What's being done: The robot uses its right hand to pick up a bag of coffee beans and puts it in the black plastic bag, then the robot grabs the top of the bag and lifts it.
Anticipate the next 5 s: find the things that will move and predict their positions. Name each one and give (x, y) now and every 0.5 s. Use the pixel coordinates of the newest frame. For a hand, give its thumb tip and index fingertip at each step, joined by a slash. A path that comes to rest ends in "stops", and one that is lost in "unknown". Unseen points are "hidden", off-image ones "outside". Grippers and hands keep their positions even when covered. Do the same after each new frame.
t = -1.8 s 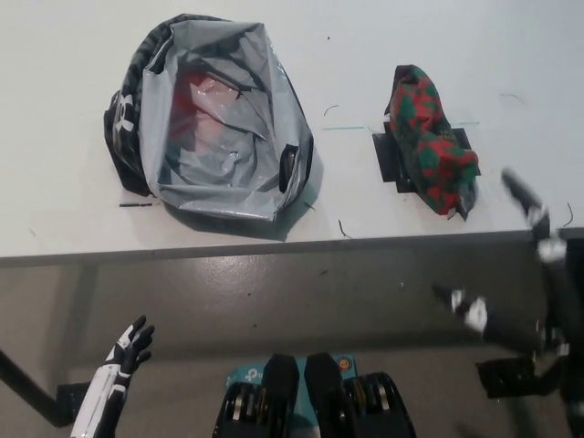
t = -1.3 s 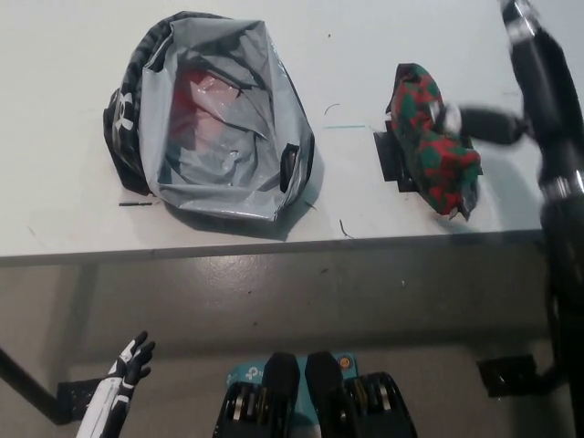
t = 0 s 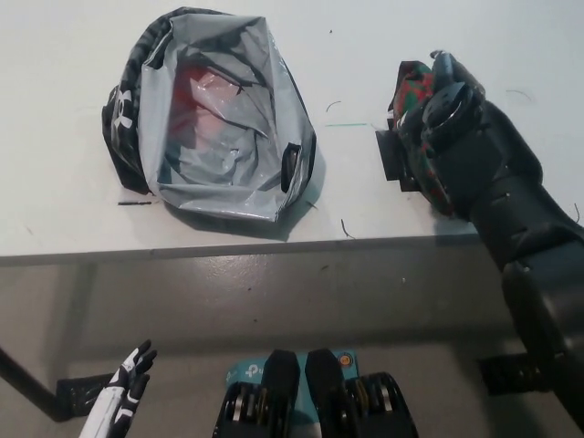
red and green coffee bean bag: (436, 141) (436, 141) (442, 140) (460, 139) (466, 135) (416, 107) (418, 56) (344, 42) (248, 38) (246, 57) (192, 78)
left robot hand: (148, 376)/(149, 341) (148, 373)/(151, 339) (149, 366)/(152, 332) (151, 360)/(153, 326) (151, 360)/(155, 326) (152, 352)/(156, 319) (155, 353)/(158, 320) (159, 354)/(162, 321) (164, 356)/(167, 321) (171, 349)/(173, 315) (174, 345)/(178, 311)
right robot hand: (400, 124)/(433, 54) (401, 141)/(438, 79) (419, 133)/(456, 93) (453, 113)/(489, 101) (476, 99)/(499, 100) (432, 75)/(446, 75) (441, 13)/(453, 13) (356, 0)/(373, 0) (246, 0)/(268, 0) (239, 4)/(260, 0) (173, 30)/(206, 14)

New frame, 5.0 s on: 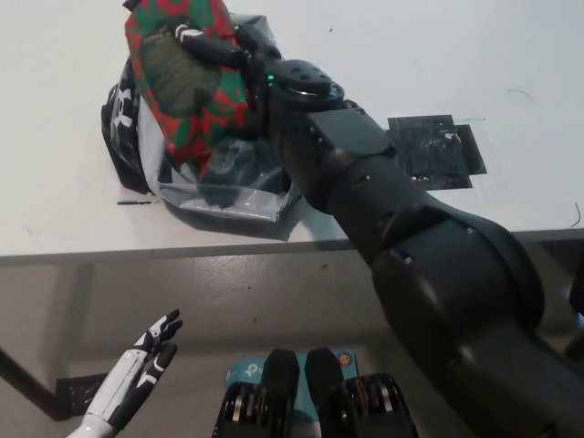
red and green coffee bean bag: (192, 78) (194, 76) (211, 87) (224, 83) (229, 82) (229, 82) (229, 82) (231, 82) (236, 82) stops
black plastic bag with grey lining: (212, 120) (212, 120) (206, 109) (207, 99) (209, 98) (209, 98) (209, 98) (210, 98) stops
left robot hand: (174, 345)/(178, 311) (177, 344)/(181, 309) (178, 342)/(182, 308) (181, 340)/(184, 305) (186, 342)/(190, 308) (188, 350)/(192, 315) stops
right robot hand: (173, 30)/(206, 14) (170, 28)/(210, 8) (183, 35)/(219, 0) (188, 39)/(232, 0) (219, 32)/(262, 0) (250, 54)/(289, 0) (256, 98)/(287, 16) (260, 123)/(286, 49) (277, 136)/(307, 72) (281, 138)/(319, 94) (285, 121)/(315, 106)

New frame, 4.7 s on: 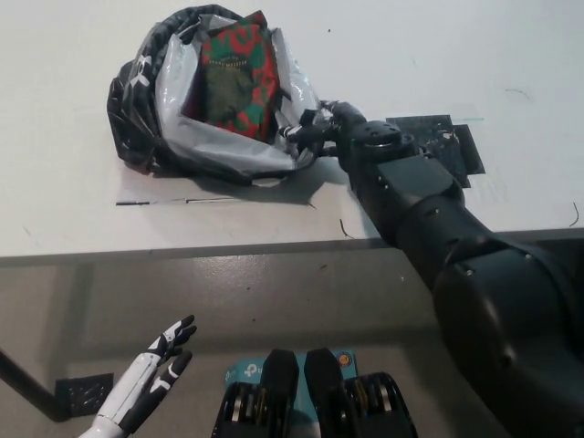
red and green coffee bean bag: (239, 83) (234, 81) (229, 72) hidden hidden hidden hidden hidden hidden hidden hidden
black plastic bag with grey lining: (214, 99) (214, 98) (212, 90) (245, 78) (259, 71) (277, 37) (277, 9) (261, 3) (246, 11) (133, 54) (148, 95)
left robot hand: (190, 353)/(193, 317) (193, 349)/(193, 311) (193, 349)/(196, 312) (198, 352)/(203, 316) (205, 358)/(209, 319) (210, 371)/(214, 332) (214, 386)/(217, 348) (222, 392)/(224, 353) (232, 398)/(237, 357) (245, 402)/(247, 359) (250, 402)/(251, 361)
right robot hand: (279, 133)/(318, 105) (289, 113)/(313, 107) (286, 55)/(311, 51) (272, 0)/(294, 0) (288, 0)/(310, 0) outside outside outside outside outside (199, 0)/(219, 0)

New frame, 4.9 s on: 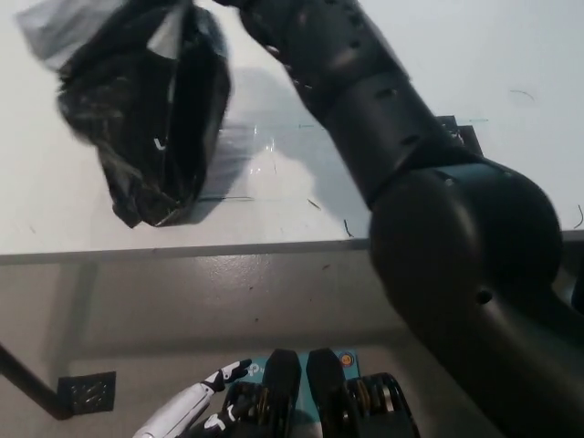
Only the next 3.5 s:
black plastic bag with grey lining: (137, 94) (194, 97) (204, 99) stops
left robot hand: (250, 402)/(251, 361) (251, 399)/(251, 359) (255, 395)/(255, 355) (255, 400)/(255, 360) (246, 399)/(246, 360) (231, 387)/(230, 353) (203, 361)/(202, 332) (183, 348)/(182, 318)
right robot hand: (180, 0)/(198, 0) (276, 0)/(303, 0) (379, 0)/(415, 0) outside outside outside (499, 245)/(556, 145) (455, 306)/(519, 205)

